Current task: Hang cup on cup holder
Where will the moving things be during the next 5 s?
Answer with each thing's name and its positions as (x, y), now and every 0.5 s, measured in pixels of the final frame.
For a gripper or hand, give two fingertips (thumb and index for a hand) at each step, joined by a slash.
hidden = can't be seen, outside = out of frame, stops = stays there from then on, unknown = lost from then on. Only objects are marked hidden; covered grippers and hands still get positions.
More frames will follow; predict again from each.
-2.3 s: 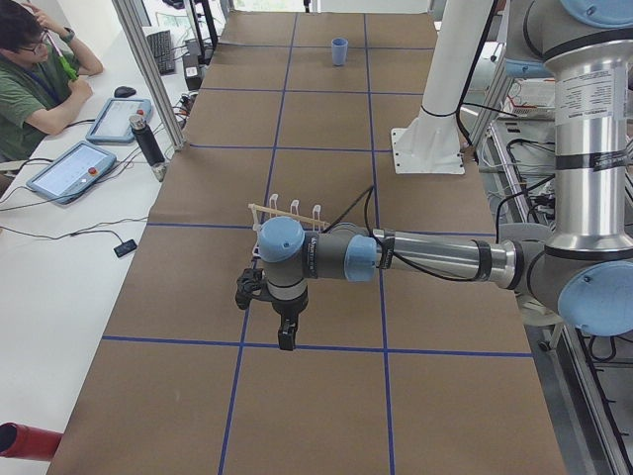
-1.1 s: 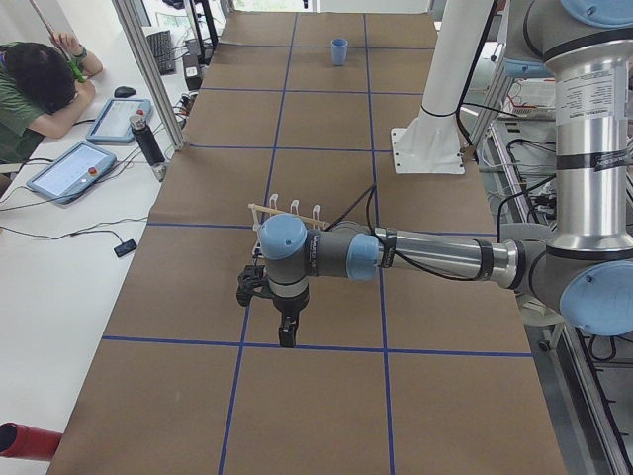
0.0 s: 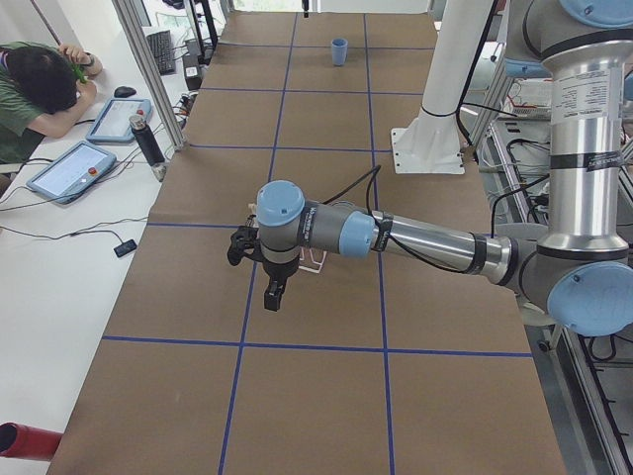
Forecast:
light blue cup: (339, 51) (339, 51) (339, 51) (339, 51) (339, 51) (339, 51) (339, 50) (335, 48) (314, 41) (293, 34) (303, 30)
human hand on the left: (63, 52)/(58, 48) (68, 55)/(63, 52) (67, 56)/(62, 53) (69, 59)/(64, 56) (71, 62)/(66, 59) stops
human hand on the right: (77, 85)/(82, 80) (78, 85)/(82, 80) (78, 85)/(82, 80) (78, 82)/(79, 76) (77, 79)/(76, 70) (76, 75)/(72, 65) stops
robot's left gripper: (275, 306)/(286, 274) (274, 305)/(286, 273) (274, 304)/(286, 273) (275, 305)/(286, 274) (275, 305)/(286, 274) (275, 306)/(286, 274) (275, 306)/(286, 274) (263, 294)/(276, 263) (247, 262)/(258, 233) (245, 210)/(250, 182) (249, 145)/(249, 117)
robot's right gripper: (307, 18)/(305, 9) (320, 26)/(315, 20) (334, 33)/(328, 28) (339, 38)/(332, 33) (342, 43)/(334, 38) (342, 46)/(336, 41) (338, 46)/(337, 46) (333, 44)/(333, 44) (308, 36)/(307, 36) (293, 31)/(293, 32) (299, 39)/(298, 40)

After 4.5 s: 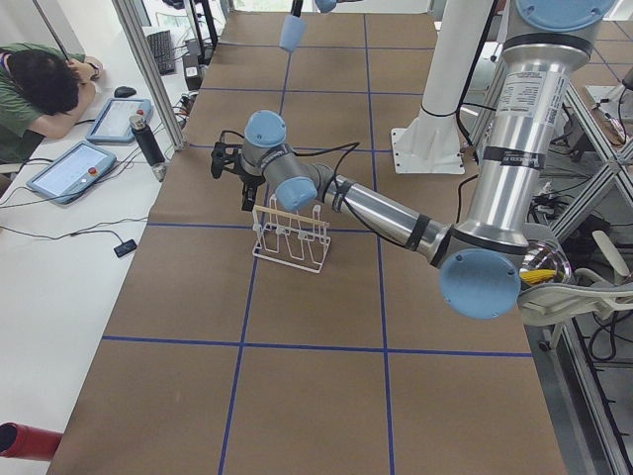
light blue cup: (292, 34) (303, 30) (315, 26) (326, 23) (332, 18) (338, 14) stops
robot's left gripper: (245, 207)/(249, 179) (250, 142)/(250, 114) (270, 99)/(264, 67) (306, 70)/(298, 39) (328, 57)/(321, 26) (330, 53)/(323, 22) (332, 46)/(324, 15) stops
robot's right gripper: (293, 32)/(293, 32) (299, 39)/(299, 39) (308, 29)/(308, 31) (325, 35)/(325, 36) (339, 35)/(339, 36) (341, 29)/(341, 30) (337, 23)/(337, 24) (337, 27)/(336, 28) (338, 30)/(338, 32) stops

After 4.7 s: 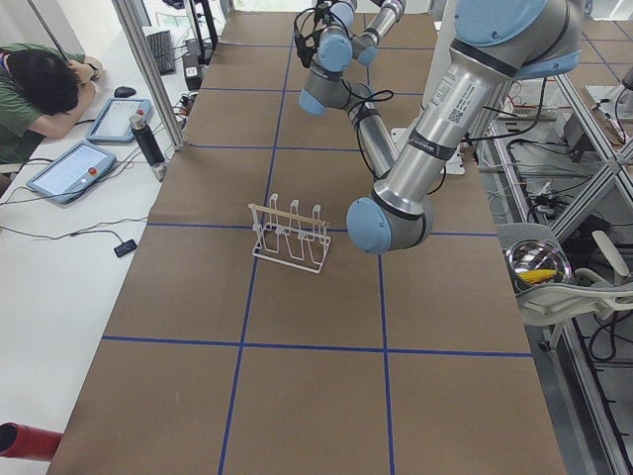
light blue cup: (341, 16) (342, 17) (343, 18) (343, 19) (341, 20) (339, 21) (320, 34) (297, 51) (282, 80) (280, 112) (277, 144)
human hand on the left: (73, 64)/(67, 61) (73, 64)/(67, 61) (73, 64)/(67, 61) (73, 64)/(67, 61) (73, 64)/(67, 61) (73, 64)/(67, 61) (70, 59)/(64, 55) (66, 52)/(60, 48) stops
human hand on the right: (76, 74)/(71, 65) (76, 74)/(71, 65) (76, 74)/(71, 65) (76, 74)/(71, 65) (76, 74)/(71, 65) (76, 74)/(71, 65) (77, 78)/(75, 71) (79, 84)/(81, 78) stops
robot's left gripper: (335, 45)/(327, 14) (336, 44)/(328, 14) (337, 42)/(330, 16) (338, 39)/(332, 17) (339, 38)/(332, 16) (336, 40)/(329, 18) (313, 47)/(307, 24) (292, 66)/(289, 42) (279, 87)/(280, 64) (273, 122)/(277, 104) (271, 145)/(275, 129)
robot's right gripper: (336, 32)/(336, 33) (338, 34)/(337, 36) (338, 34)/(337, 36) (338, 34)/(338, 36) (341, 23)/(336, 43) (336, 15)/(329, 41) (301, 14)/(296, 32) (272, 15)/(270, 19) (268, 13)/(265, 5) (282, 18)/(279, 8) (296, 13)/(292, 4)

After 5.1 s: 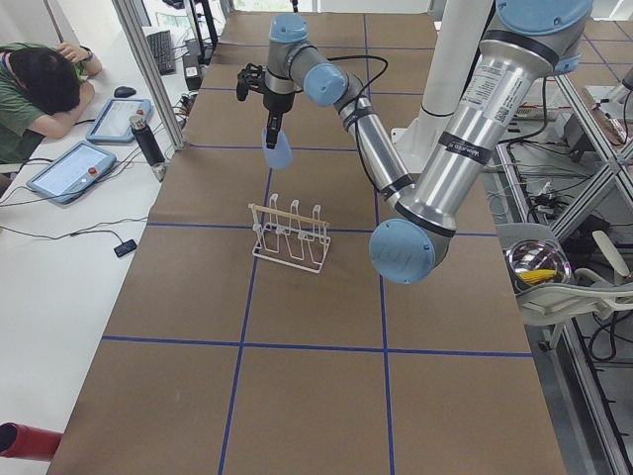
light blue cup: (277, 148) (272, 159) (268, 170) (263, 181) (267, 187) (272, 194) (275, 199) (276, 203) (277, 208) hidden (277, 209)
robot's left gripper: (270, 148)/(274, 132) (261, 164)/(266, 149) (257, 175)/(262, 160) (255, 180)/(260, 166) (257, 182)/(262, 167) (263, 189)/(268, 174) (265, 201)/(270, 186) (265, 195)/(272, 175) (257, 209)/(267, 188) (260, 262)/(270, 234) (279, 328)/(284, 293)
robot's right gripper: (297, 12)/(293, 3) (296, 10)/(293, 0) (296, 9)/outside (296, 9)/outside (296, 9)/outside (296, 7)/outside (297, 6)/outside (298, 6)/outside (301, 8)/outside (303, 8)/outside (310, 7)/outside

